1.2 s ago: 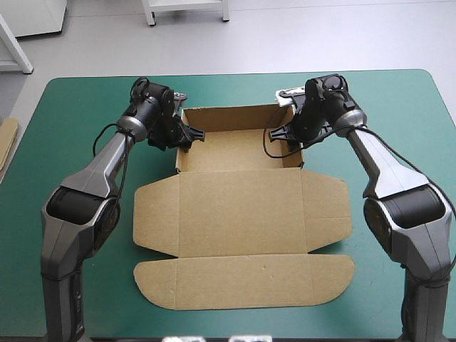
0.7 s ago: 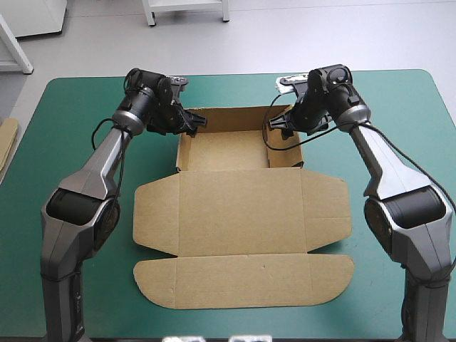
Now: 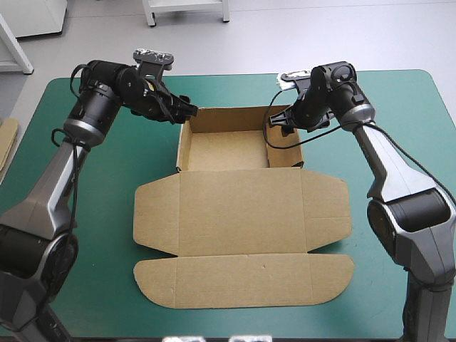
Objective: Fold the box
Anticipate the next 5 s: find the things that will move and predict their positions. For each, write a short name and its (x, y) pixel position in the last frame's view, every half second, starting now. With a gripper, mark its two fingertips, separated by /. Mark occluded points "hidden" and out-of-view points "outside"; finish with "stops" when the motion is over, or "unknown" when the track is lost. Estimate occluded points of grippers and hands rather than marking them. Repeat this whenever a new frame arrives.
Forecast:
brown cardboard box: (242, 212) (242, 212) (242, 212) (242, 212) (242, 212) (242, 212) (242, 212) (243, 212) (250, 217) (272, 215) (313, 206)
left gripper: (194, 114)/(186, 99) (178, 163)/(171, 146) (155, 193)/(154, 168) (149, 208)/(148, 179) stops
right gripper: (285, 135)/(311, 131) (285, 135)/(311, 131) (281, 136)/(307, 133) (279, 147)/(304, 143) (292, 118)/(295, 97) (305, 137)/(302, 111) (294, 139)/(298, 119) (285, 148)/(307, 145) (290, 149)/(301, 147) (315, 150)/(322, 147) (362, 145)/(370, 143)

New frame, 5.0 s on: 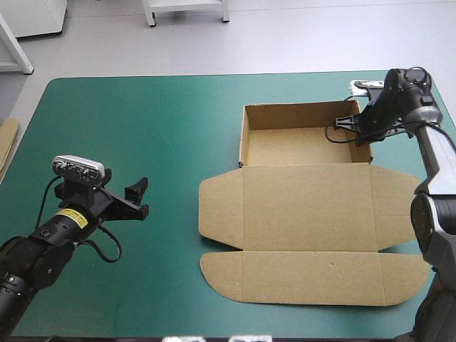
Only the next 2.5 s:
brown cardboard box: (311, 207) (337, 202) (354, 205) stops
right gripper: (358, 145)/(366, 143) (397, 147)/(405, 145) (424, 163)/(432, 162) (423, 164)/(432, 164) (407, 157)/(438, 167) (376, 141)/(388, 125)

